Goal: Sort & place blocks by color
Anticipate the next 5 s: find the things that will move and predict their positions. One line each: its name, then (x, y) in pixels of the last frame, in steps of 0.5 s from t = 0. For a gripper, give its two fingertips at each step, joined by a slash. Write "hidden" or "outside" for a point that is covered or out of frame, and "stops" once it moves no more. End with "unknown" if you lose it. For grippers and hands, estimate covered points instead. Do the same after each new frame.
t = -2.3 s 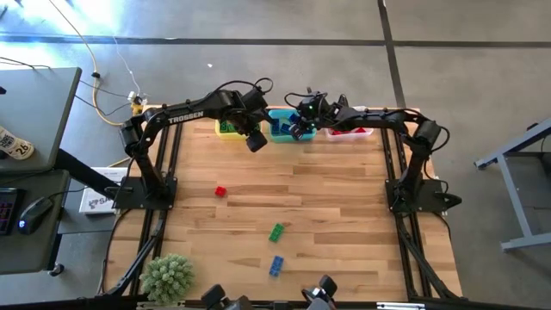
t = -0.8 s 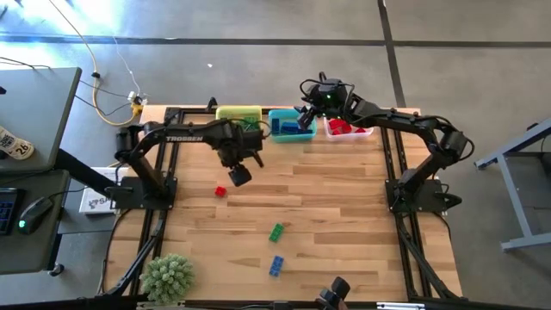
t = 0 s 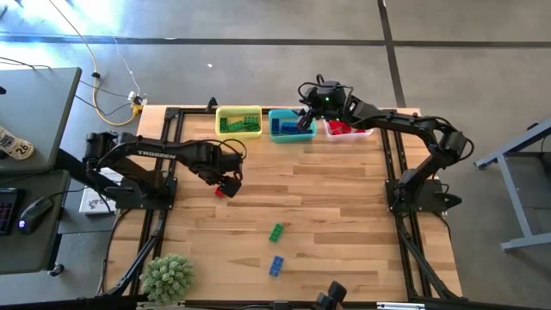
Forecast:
red block: (220, 191) (220, 191) (220, 191) (220, 192) hidden hidden hidden (278, 127) (278, 117) (278, 101) (279, 99)
robot's left gripper: (216, 181)/(225, 188) (218, 180)/(227, 186) (217, 179)/(226, 184) (217, 187)/(227, 192) (215, 189)/(225, 194) (219, 190)/(224, 193) (252, 169)/(256, 172) (274, 138)/(278, 139) (279, 113)/(281, 113) (281, 100)/(282, 98) (284, 101)/(284, 99)
robot's right gripper: (293, 110)/(299, 102) (289, 116)/(295, 108) (288, 122)/(293, 114) (288, 125)/(294, 116) (289, 126)/(294, 117) (289, 126)/(294, 117) (292, 121)/(298, 112) (290, 111)/(294, 101) (286, 106)/(292, 97) (282, 112)/(291, 103) (275, 111)/(285, 103)

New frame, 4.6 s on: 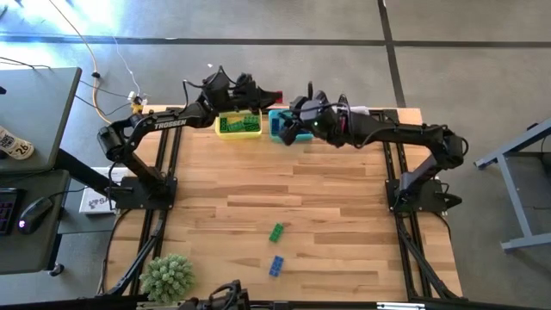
red block: (278, 97) (280, 99) (281, 100) (281, 98) (281, 97) (282, 95) (285, 93) hidden (335, 122) stops
robot's left gripper: (282, 98)/(282, 96) (284, 101)/(284, 99) (284, 101)/(285, 99) (285, 102)/(285, 100) (285, 101)/(286, 99) (285, 100)/(286, 99) (281, 93)/(283, 94) (280, 92)/(282, 95) (279, 99)/(283, 102) (282, 104)/(286, 108) (284, 113)/(288, 118)
robot's right gripper: (282, 112)/(291, 103) (274, 109)/(284, 101) (274, 104)/(285, 97) (278, 100)/(281, 98) (278, 100)/(281, 98) (279, 100)/(282, 98) (293, 97)/(296, 94) (316, 105)/(318, 103) (337, 111)/(339, 109) (344, 123)/(346, 122) (345, 124)/(352, 120)

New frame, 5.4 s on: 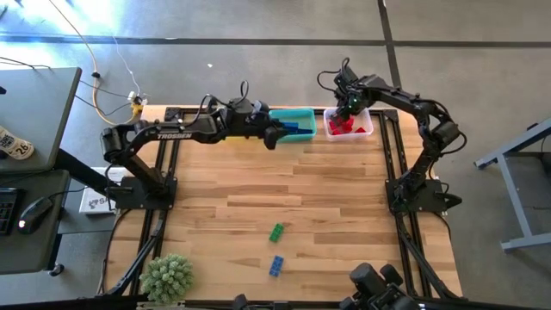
robot's left gripper: (285, 125)/(290, 132) (278, 145)/(286, 154) (275, 173)/(283, 182) (266, 186)/(275, 195) (265, 203)/(275, 211) (271, 220)/(280, 229) (271, 223)/(280, 232) (270, 226)/(279, 234) (266, 215)/(273, 224) (270, 216)/(273, 221) (276, 194)/(279, 199)
robot's right gripper: (342, 118)/(349, 113) (341, 118)/(348, 114) (339, 127)/(346, 123) (329, 136)/(337, 132) (329, 136)/(337, 131) (328, 136)/(336, 131) stops

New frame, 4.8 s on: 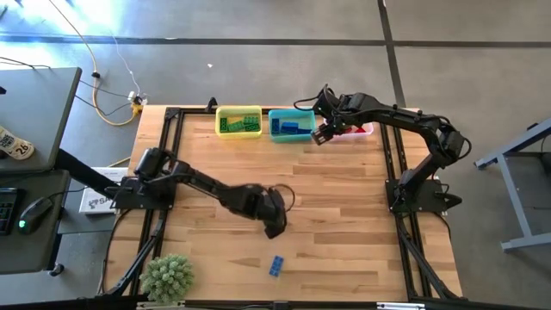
robot's left gripper: (273, 209)/(276, 214) (275, 163)/(279, 168) (254, 122)/(259, 125) (245, 119)/(250, 121) (243, 121)/(251, 124) (245, 121)/(254, 124) (244, 116)/(253, 120) (238, 129)/(247, 135) (240, 152)/(247, 161) (240, 160)/(247, 170) (241, 169)/(250, 178)
robot's right gripper: (325, 134)/(333, 129) (324, 134)/(332, 130) (317, 134)/(324, 129) (309, 129)/(313, 121) (305, 131)/(309, 123) (302, 135)/(306, 127) (297, 143)/(299, 136) (291, 164)/(293, 154) (284, 200)/(283, 188) (291, 235)/(288, 221) (292, 253)/(286, 239)

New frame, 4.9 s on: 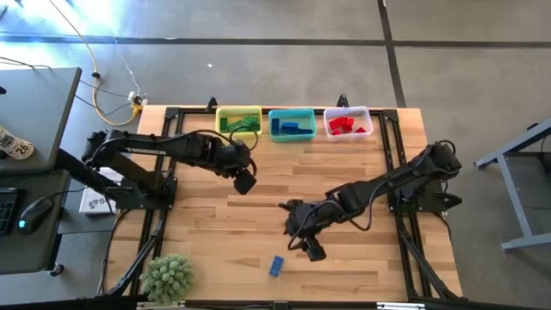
blue block: (276, 266) (276, 266) (276, 266) (276, 266) (274, 266) (272, 266) (268, 247) (266, 225) (277, 182) (288, 134) (291, 125)
robot's left gripper: (241, 167)/(249, 177) (242, 174)/(251, 182) (241, 176)/(250, 184) (237, 176)/(247, 184) (237, 176)/(247, 184) (238, 174)/(246, 183) (238, 165)/(246, 175) (235, 147)/(243, 158) (229, 132)/(237, 142) (224, 126)/(233, 135) (226, 131)/(235, 139)
robot's right gripper: (291, 249)/(286, 235) (285, 261)/(276, 249) (282, 270)/(271, 261) (281, 271)/(271, 262) (280, 267)/(270, 258) (278, 266)/(273, 260) (272, 258)/(270, 251) (268, 231)/(269, 225) (279, 186)/(283, 180) (293, 137)/(297, 132) (298, 127)/(302, 121)

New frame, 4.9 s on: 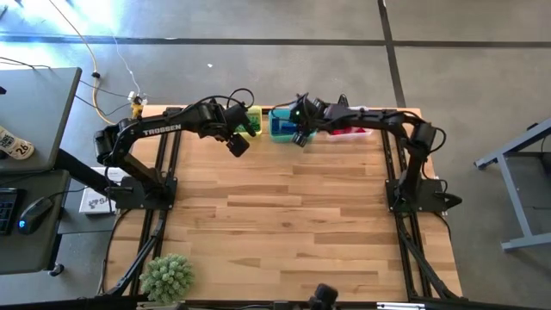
robot's left gripper: (226, 130)/(235, 139) (229, 133)/(238, 142) (242, 142)/(248, 151) (241, 163)/(244, 172) (224, 173)/(225, 183) (223, 178)/(221, 189) (223, 179)/(222, 189) (223, 172)/(223, 182) stops
robot's right gripper: (299, 126)/(303, 120) (301, 124)/(306, 115) (296, 118)/(302, 109) (287, 119)/(293, 112) (273, 127)/(280, 121) (268, 136)/(275, 130) (291, 129)/(298, 122) (333, 122)/(342, 113) (337, 148)/(342, 139) (344, 158)/(347, 150) (343, 168)/(344, 161)

